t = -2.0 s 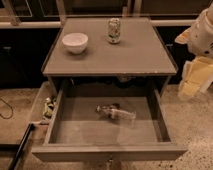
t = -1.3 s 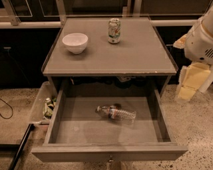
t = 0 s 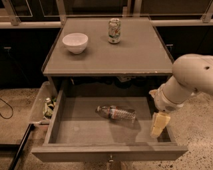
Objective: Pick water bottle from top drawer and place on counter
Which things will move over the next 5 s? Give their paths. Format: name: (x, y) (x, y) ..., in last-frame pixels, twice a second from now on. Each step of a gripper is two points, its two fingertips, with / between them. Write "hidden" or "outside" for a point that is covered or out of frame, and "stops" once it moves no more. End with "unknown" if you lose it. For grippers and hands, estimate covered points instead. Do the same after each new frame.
robot gripper with yellow fingers: (149, 92)/(154, 136) (148, 92)/(152, 135) (147, 90)/(149, 133) (142, 91)/(142, 133) (137, 93)/(135, 132) (132, 95)/(128, 132) (128, 98)/(124, 133) (124, 105)/(121, 126) (122, 108)/(120, 123) (122, 108)/(120, 121) (122, 105)/(120, 118)

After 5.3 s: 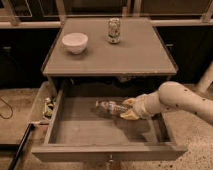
clear plastic water bottle: (115, 109) (118, 96) (128, 75) (133, 63) (138, 51) (140, 39) (140, 35) (141, 34) (139, 39) (136, 46) (128, 51)
robot gripper with yellow fingers: (122, 103)/(120, 116) (126, 90)/(124, 103) (137, 68)/(135, 84) (143, 56)/(141, 72) (148, 44)/(146, 61) (151, 32)/(148, 49) (150, 28)/(147, 43) (151, 28)/(148, 42) (149, 33)/(146, 46) (145, 40)/(142, 52) (136, 45)/(134, 57)

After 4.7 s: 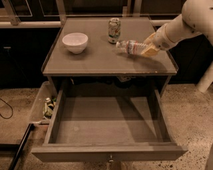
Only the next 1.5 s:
clear plastic water bottle: (135, 48) (126, 51) (121, 52) (122, 56)
robot gripper with yellow fingers: (144, 42)/(141, 54) (134, 45)/(132, 57) (129, 45)/(128, 57) (129, 47)/(128, 63)

